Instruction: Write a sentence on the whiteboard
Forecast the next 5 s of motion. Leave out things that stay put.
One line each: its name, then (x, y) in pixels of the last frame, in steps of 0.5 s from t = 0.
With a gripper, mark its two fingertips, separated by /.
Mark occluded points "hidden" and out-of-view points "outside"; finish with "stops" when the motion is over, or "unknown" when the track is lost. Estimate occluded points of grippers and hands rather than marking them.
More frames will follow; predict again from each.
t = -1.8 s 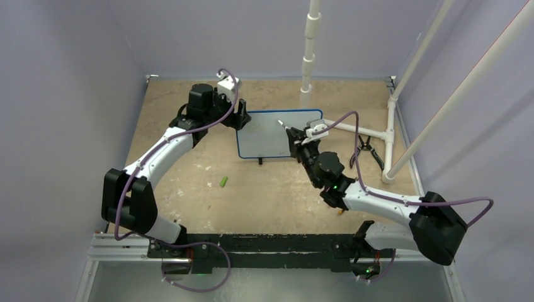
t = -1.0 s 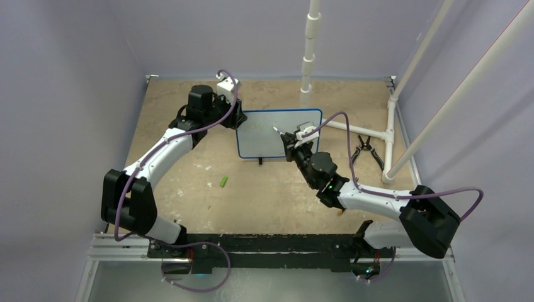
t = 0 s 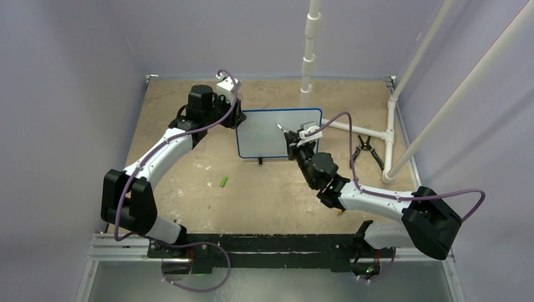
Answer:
white marker pen: (284, 132) (281, 133) (276, 137) (276, 136) (291, 133) (300, 134) (302, 135) (296, 138) (292, 139) stops
robot's left gripper: (238, 113)/(245, 116) (238, 113)/(245, 116) (238, 112)/(244, 116) (238, 113)/(244, 116) (239, 107)/(253, 117) (267, 106)/(275, 119) (270, 119)/(273, 125) (269, 120)/(272, 126) (264, 112)/(272, 125) (261, 110)/(266, 118) (265, 116)/(266, 117)
robot's right gripper: (286, 131)/(288, 131) (284, 132)/(286, 132) (278, 135)/(280, 134) (278, 135)/(279, 135) (297, 131)/(298, 131) (308, 134)/(310, 133) (307, 135)/(309, 135) (300, 138)/(302, 137) (295, 140)/(297, 139) stops

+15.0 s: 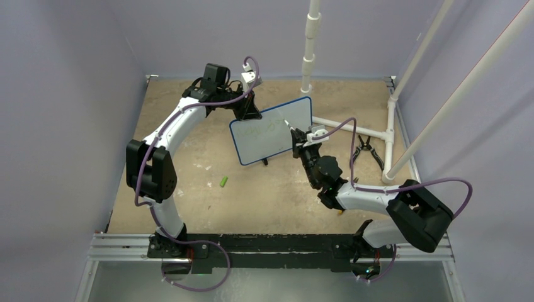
robot's left gripper: (261, 116)/(262, 116) (261, 115)/(262, 116) (261, 115)/(262, 116) (259, 112)/(265, 122) (268, 105)/(277, 119) (273, 112)/(274, 115) stops
robot's right gripper: (293, 128)/(295, 128) (289, 134)/(291, 134) (290, 134)/(292, 134) (298, 131)/(300, 130) (304, 127)/(306, 126) stops

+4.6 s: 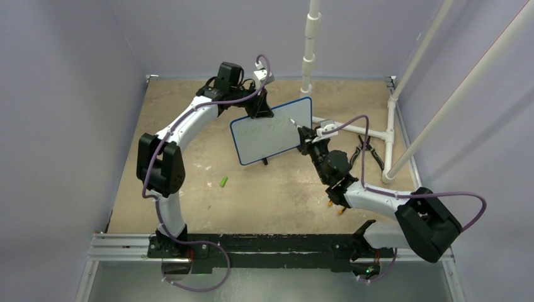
white marker pen: (298, 128) (300, 128) (301, 128) (303, 128) (304, 127) (304, 126) (304, 128) (305, 124) (303, 122) (307, 119) (306, 125)
robot's right gripper: (300, 126)/(302, 126) (300, 127)/(302, 127) (300, 130)/(301, 129) (305, 128)/(307, 128) (306, 124)/(307, 124) (306, 124)/(307, 124) (305, 127)/(307, 126) (308, 123)/(310, 123) (304, 121)/(306, 121) (310, 119)/(311, 119) (307, 124)/(309, 124)

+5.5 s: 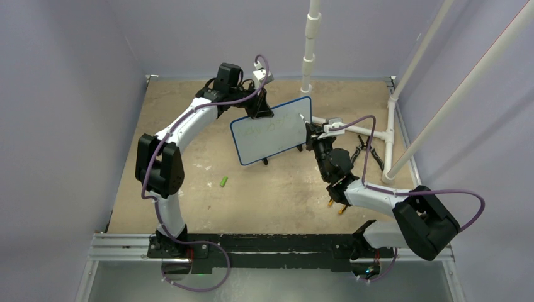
white marker pen: (306, 123) (306, 124) (306, 125) (306, 122) (307, 120) (309, 120) (309, 122) (312, 124) (311, 126) (289, 137) (266, 152)
robot's left gripper: (273, 113)/(274, 114) (273, 113)/(274, 114) (273, 113)/(273, 113) (273, 113)/(274, 114) (273, 113)/(274, 114) (273, 113)/(274, 114) (273, 112)/(274, 113) (272, 111)/(274, 113) (247, 86)/(264, 99) (209, 117)/(230, 125) (224, 139)/(239, 147)
robot's right gripper: (308, 122)/(310, 122) (308, 123)/(310, 122) (308, 123)/(309, 123) (308, 121)/(310, 121) (310, 118)/(312, 118) (311, 118)/(313, 118) (311, 120)/(313, 120) (315, 123)/(317, 122) (316, 126)/(318, 126) (293, 137)/(294, 136) (264, 155)/(264, 153)

